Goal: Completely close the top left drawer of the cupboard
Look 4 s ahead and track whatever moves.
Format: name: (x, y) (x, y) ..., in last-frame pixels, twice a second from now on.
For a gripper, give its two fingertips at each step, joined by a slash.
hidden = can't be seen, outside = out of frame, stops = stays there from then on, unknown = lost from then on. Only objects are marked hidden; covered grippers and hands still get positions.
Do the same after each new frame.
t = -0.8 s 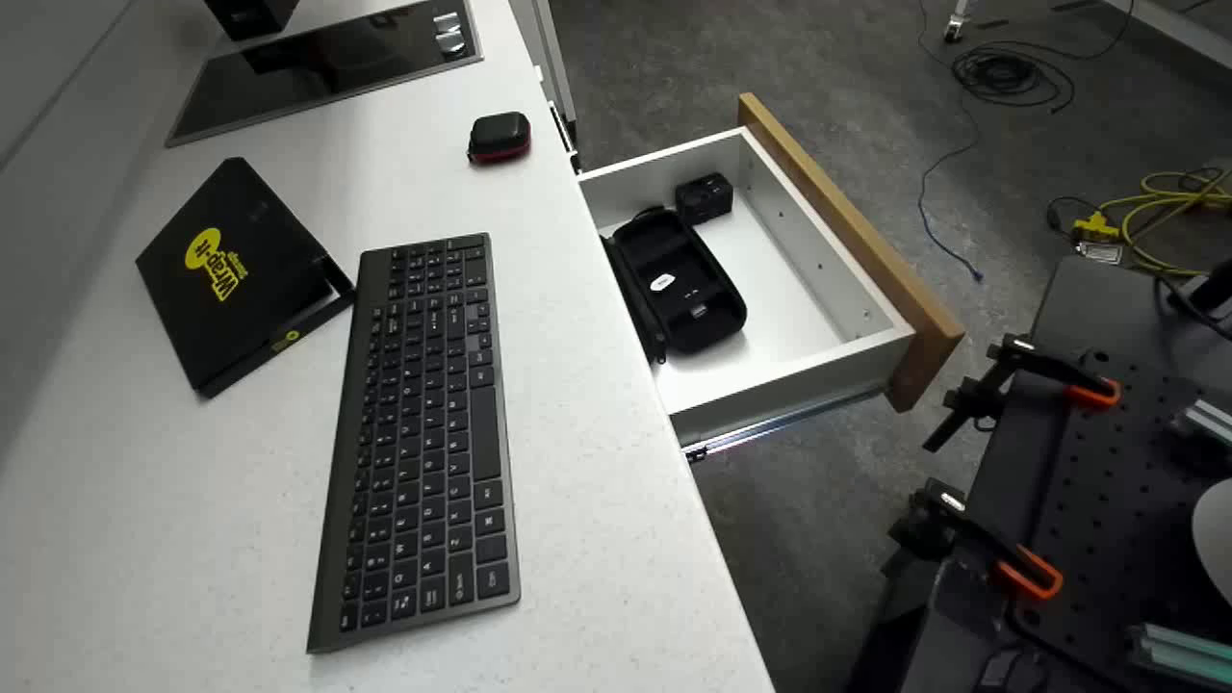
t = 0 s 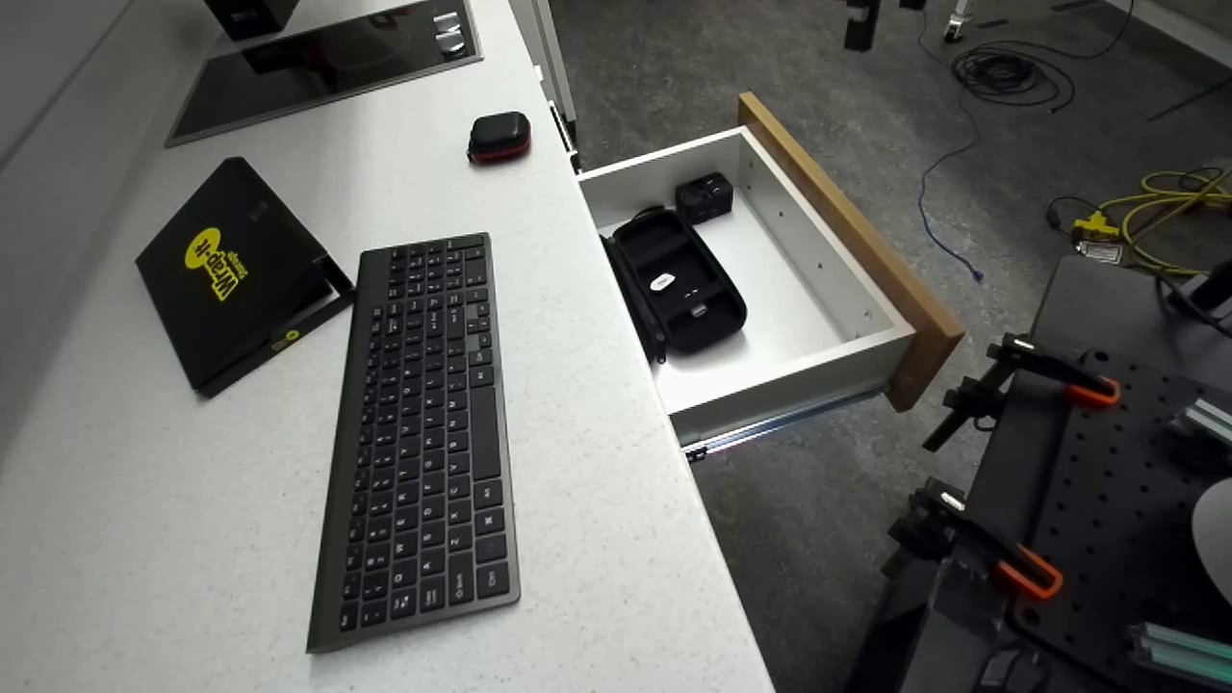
white drawer with wooden front: (747, 277) (747, 277) (747, 277) (747, 277) (740, 278) (684, 293) (608, 312) (579, 320) (567, 322)
black robot gripper: (859, 48)/(912, 8) (866, 124)/(923, 85) (865, 162)/(923, 125) (854, 183)/(914, 149) (822, 215)/(878, 191) (763, 229)/(816, 210) (690, 244)/(742, 225) (661, 252)/(713, 233) (648, 256)/(700, 238)

